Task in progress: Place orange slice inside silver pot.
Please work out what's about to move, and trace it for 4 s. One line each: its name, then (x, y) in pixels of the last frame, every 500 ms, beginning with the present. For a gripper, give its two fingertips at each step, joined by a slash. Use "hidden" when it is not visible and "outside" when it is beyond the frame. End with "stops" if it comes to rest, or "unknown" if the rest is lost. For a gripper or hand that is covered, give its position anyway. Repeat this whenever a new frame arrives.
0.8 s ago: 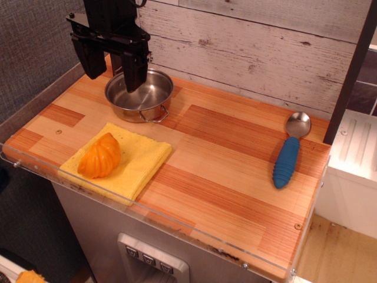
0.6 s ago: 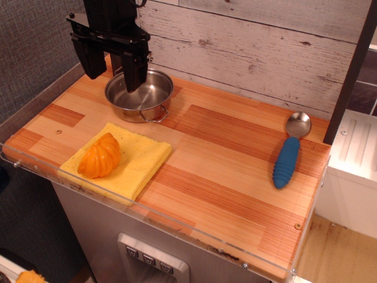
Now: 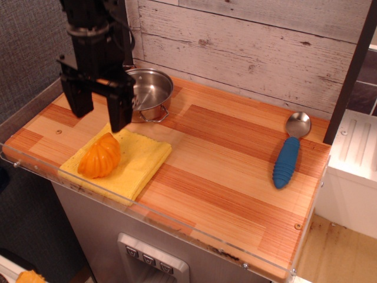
orange slice: (100, 157) (100, 158) (100, 158) (97, 152) (98, 84) (124, 71) (131, 81) (138, 92) (141, 98)
black robot gripper: (84, 113)/(119, 129) (72, 143)/(105, 162) (82, 153)/(109, 168) (87, 156)/(109, 168) (87, 88)/(111, 98) (112, 72)/(136, 81) (113, 72)/(141, 82) (114, 72)/(146, 82) (105, 74)/(140, 85)

